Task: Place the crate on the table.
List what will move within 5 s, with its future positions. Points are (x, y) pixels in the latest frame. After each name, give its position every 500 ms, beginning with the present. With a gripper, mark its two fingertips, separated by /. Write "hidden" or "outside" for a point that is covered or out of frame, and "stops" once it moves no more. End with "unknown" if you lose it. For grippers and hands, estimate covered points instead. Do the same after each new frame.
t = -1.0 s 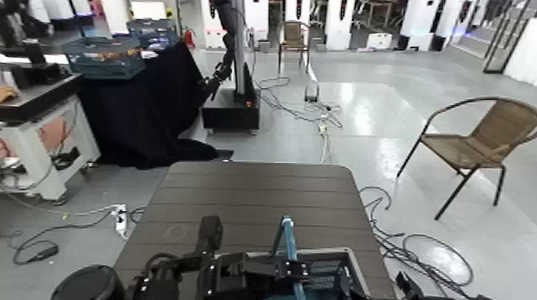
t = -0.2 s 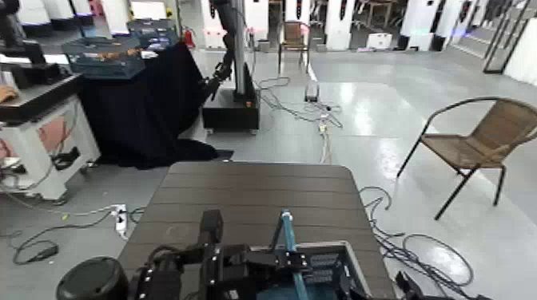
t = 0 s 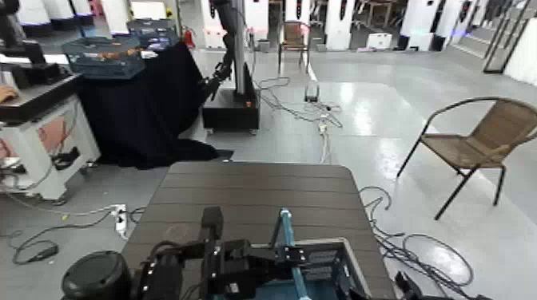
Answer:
blue plastic crate with handle: (290, 288) (286, 275) (283, 265) (278, 259) (272, 253) stops
left gripper: (306, 255)/(302, 262) (305, 239)/(301, 247) (302, 229)/(298, 236) (295, 223)/(291, 230) (287, 218)/(284, 224) (279, 210)/(274, 226) (265, 203)/(261, 231) (246, 194)/(238, 217) (224, 189)/(205, 203) (206, 194)/(177, 197) (194, 211)/(155, 208)
right gripper: (341, 270)/(399, 274) (340, 270)/(397, 272) (337, 271)/(394, 270) (335, 271)/(392, 269) (332, 271)/(389, 268) (331, 271)/(388, 267) (332, 271)/(388, 268) (334, 270)/(390, 269) (337, 269)/(393, 270) (339, 268)/(395, 271) (343, 267)/(398, 271)

